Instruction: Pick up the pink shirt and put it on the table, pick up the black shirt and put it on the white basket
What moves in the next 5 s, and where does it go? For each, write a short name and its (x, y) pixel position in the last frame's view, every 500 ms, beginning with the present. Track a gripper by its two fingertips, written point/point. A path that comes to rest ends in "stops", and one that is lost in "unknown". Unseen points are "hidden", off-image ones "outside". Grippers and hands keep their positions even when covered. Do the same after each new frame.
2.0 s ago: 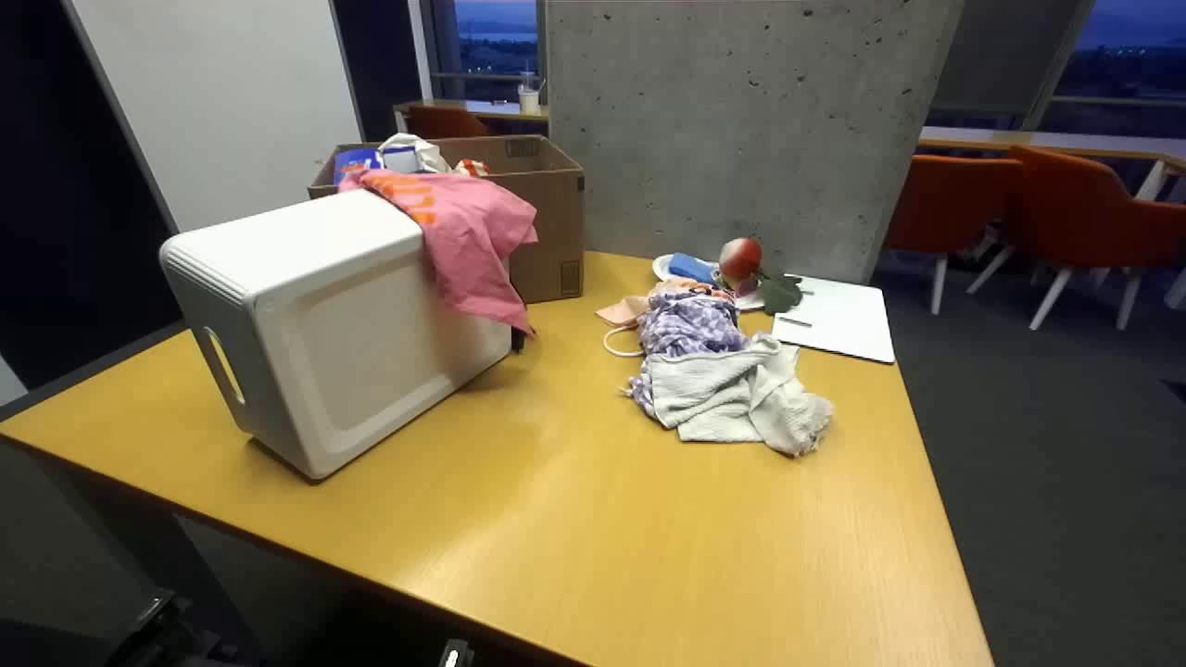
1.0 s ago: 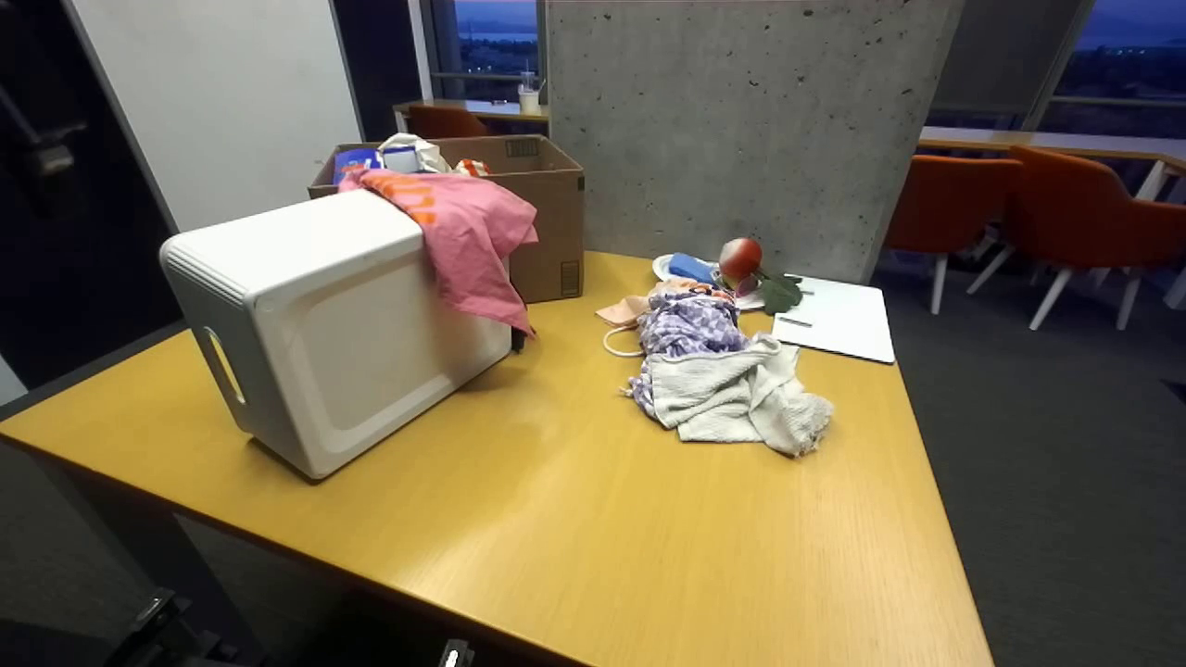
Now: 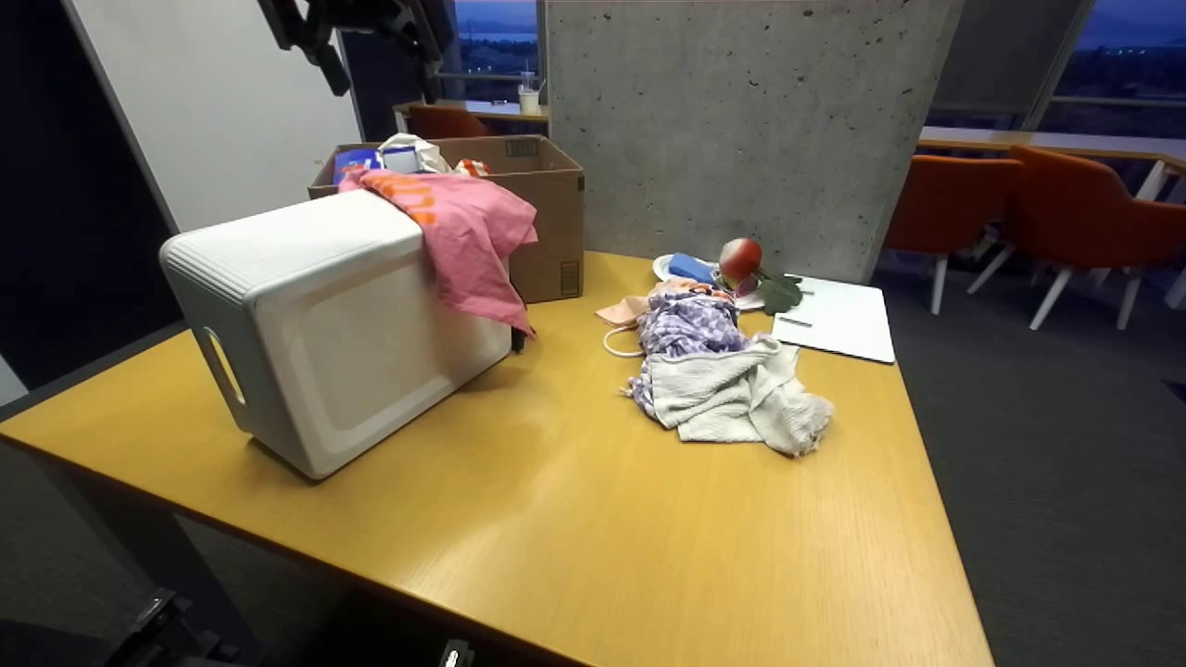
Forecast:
pink shirt with orange print: (460, 237) (460, 237) (460, 237) (458, 235) (455, 227) (452, 220) (496, 210) (539, 254) (498, 410) (497, 514) (531, 535)
gripper: (433, 98)/(350, 92) (498, 129)/(427, 122) (469, 150)/(402, 139) (456, 193)/(393, 181) (448, 202)/(408, 195) (430, 190)/(424, 189) (488, 139)/(483, 139) (562, 165)/(555, 167) (497, 334)/(490, 335) (501, 431)/(495, 432) (559, 448)/(550, 449)

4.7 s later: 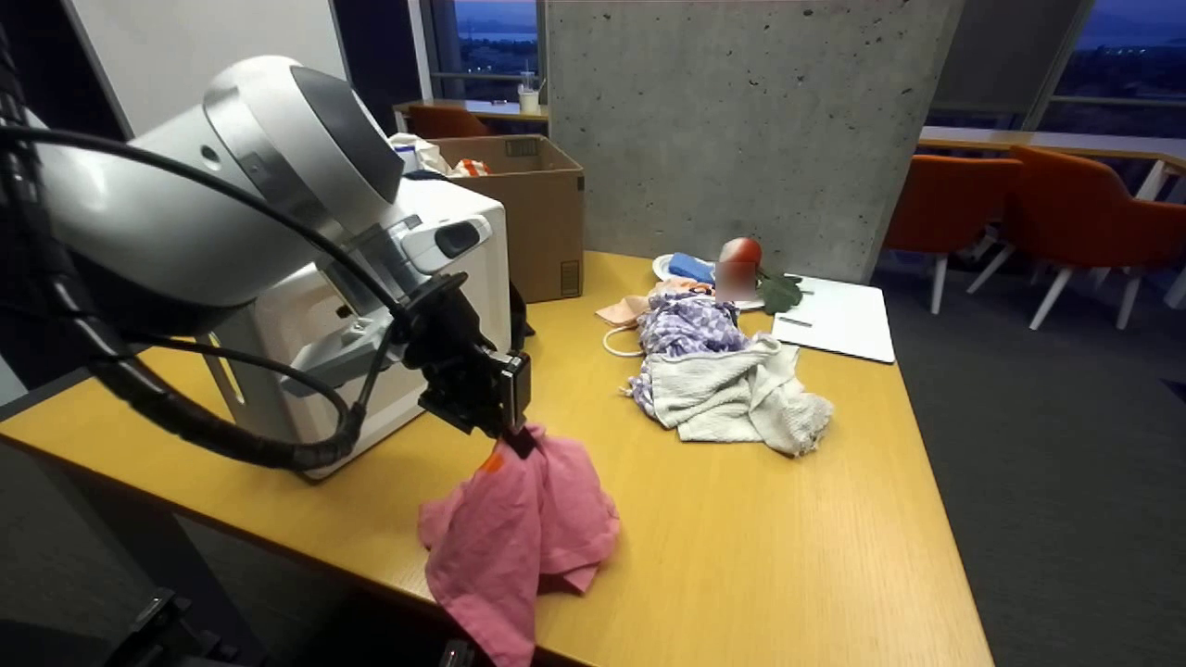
pink shirt with orange print: (519, 532) (541, 537) stops
gripper: (529, 447)/(524, 448) (576, 443)/(552, 447) (617, 341)/(563, 360) (698, 180)/(636, 212) (672, 125)/(617, 144) (598, 111)/(547, 117) (550, 123)/(501, 125) (533, 121)/(484, 124) (507, 85)/(458, 81) (444, 106)/(395, 88) (422, 121)/(374, 100)

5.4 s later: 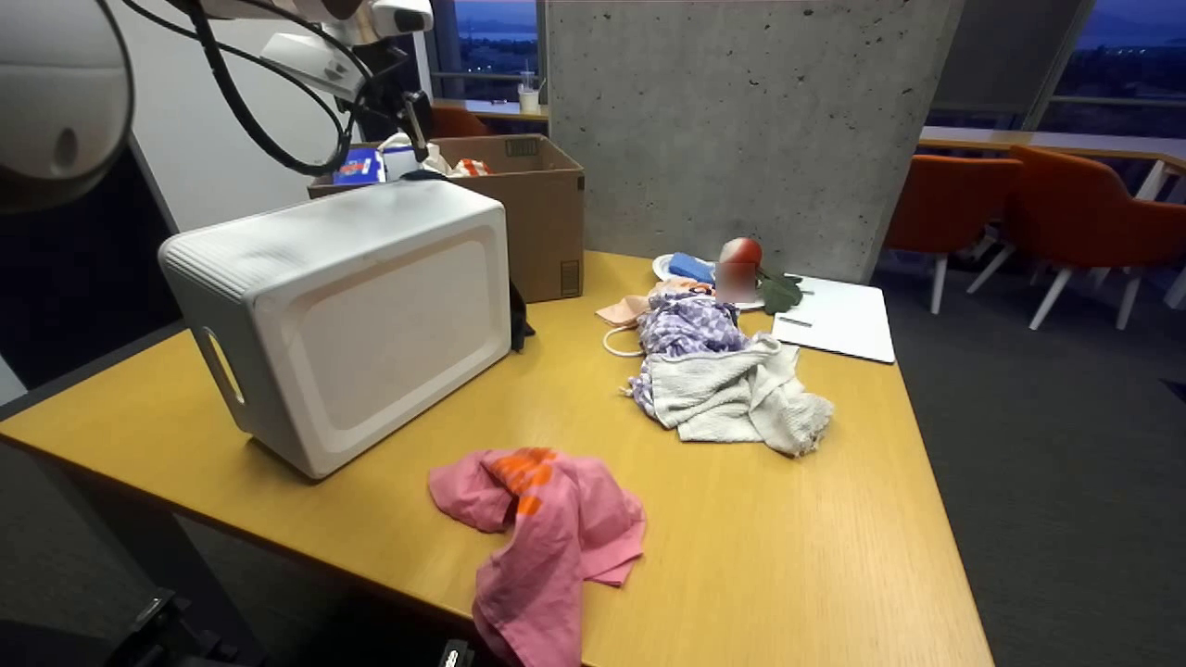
black shirt: (474, 274) (474, 274) (474, 274) (474, 274) (474, 273) (473, 269) (470, 256) (480, 214) (505, 158) (512, 130) (487, 148)
gripper: (423, 158)/(377, 140) (435, 177)/(388, 162) (441, 184)/(394, 170) (444, 179)/(398, 165) (442, 178)/(409, 168) (428, 172)/(421, 171) (425, 155)/(423, 155) (464, 78)/(461, 78) outside outside outside

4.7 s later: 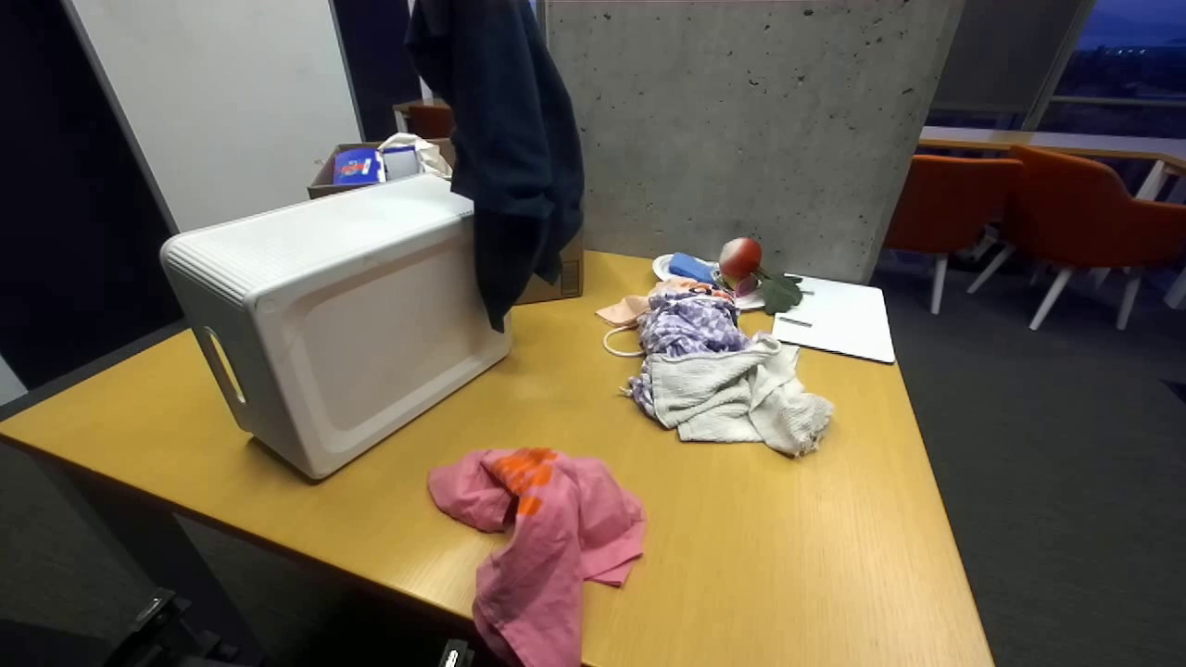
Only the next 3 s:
black shirt: (508, 130) (469, 164) (424, 197) (420, 240) (445, 284) (475, 342) (504, 404)
gripper: outside outside outside (315, 12)/(314, 13) (274, 84)/(271, 86) (295, 60)/(271, 72) outside

